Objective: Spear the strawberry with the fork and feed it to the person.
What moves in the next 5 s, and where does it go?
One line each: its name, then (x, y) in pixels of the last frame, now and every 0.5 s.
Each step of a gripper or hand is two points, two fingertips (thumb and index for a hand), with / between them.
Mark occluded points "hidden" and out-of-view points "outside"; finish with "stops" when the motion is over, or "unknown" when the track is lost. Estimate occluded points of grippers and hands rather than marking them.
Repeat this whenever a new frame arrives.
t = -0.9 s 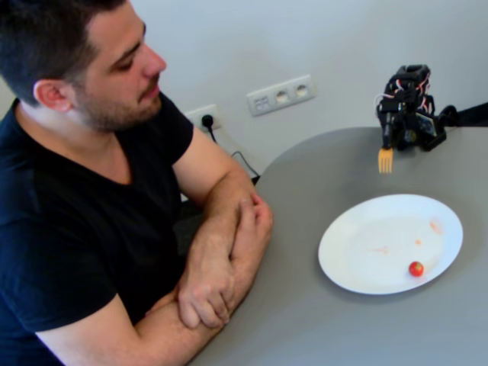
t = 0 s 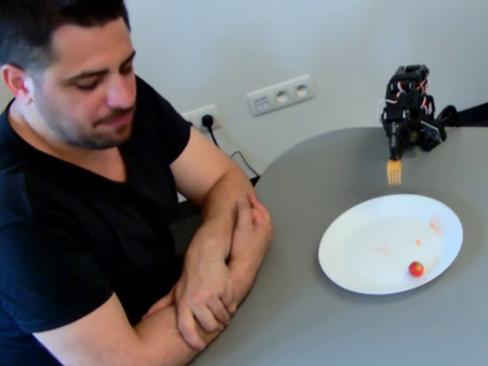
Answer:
small round red fruit: (416, 269) (416, 269) (416, 269) (416, 269) (416, 270) (418, 270) (419, 268) (414, 261) (388, 231) (362, 200) (351, 157)
small yellow fork: (394, 169) (405, 159) (415, 197) (412, 239) (409, 251) (411, 254) (413, 257) (407, 251) (382, 220) (357, 189) (347, 146)
black robot gripper: (394, 160)/(396, 159) (404, 150)/(406, 148) (413, 186)/(415, 185) (411, 229)/(413, 228) (408, 243)/(410, 241) (410, 245)/(412, 244) (411, 248)/(413, 246) (407, 243)/(409, 242) (381, 211)/(384, 211) (356, 180)/(359, 181) (346, 137)/(350, 138)
human hand on the left: (143, 317)/(200, 348) (145, 316)/(198, 344) (146, 316)/(197, 342) (146, 316)/(197, 342) (146, 316)/(197, 342) (146, 316)/(197, 342) (146, 316)/(197, 342) (146, 316)/(198, 342) (146, 316)/(201, 341) (146, 316)/(204, 339) (146, 316)/(205, 339)

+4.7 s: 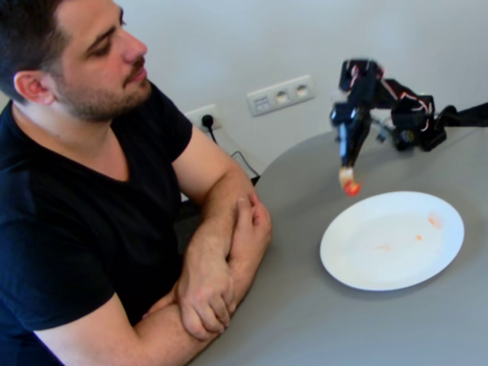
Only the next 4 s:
small round red fruit: (352, 188) (351, 137) (322, 92) (255, 96) (221, 108) (210, 101) (206, 92) hidden hidden
small yellow fork: (347, 176) (347, 125) (323, 80) (262, 83) (230, 95) (220, 89) (214, 85) (248, 83) (347, 67)
black robot gripper: (345, 167)/(349, 169) (346, 116)/(350, 118) (323, 72)/(327, 76) (264, 77)/(267, 84) (232, 90)/(235, 97) (223, 86)/(226, 93) (217, 81)/(219, 88) (250, 78)/(253, 83) (348, 56)/(351, 58)
human hand on the right: (243, 198)/(252, 194) (243, 198)/(252, 194) (243, 198)/(253, 194) (247, 200)/(261, 195) stops
operator's human hand: outside outside outside (486, 37)/(485, 43) (485, 35)/(485, 49) (480, 33)/(483, 56) (474, 36)/(476, 62) (467, 43)/(470, 70) outside

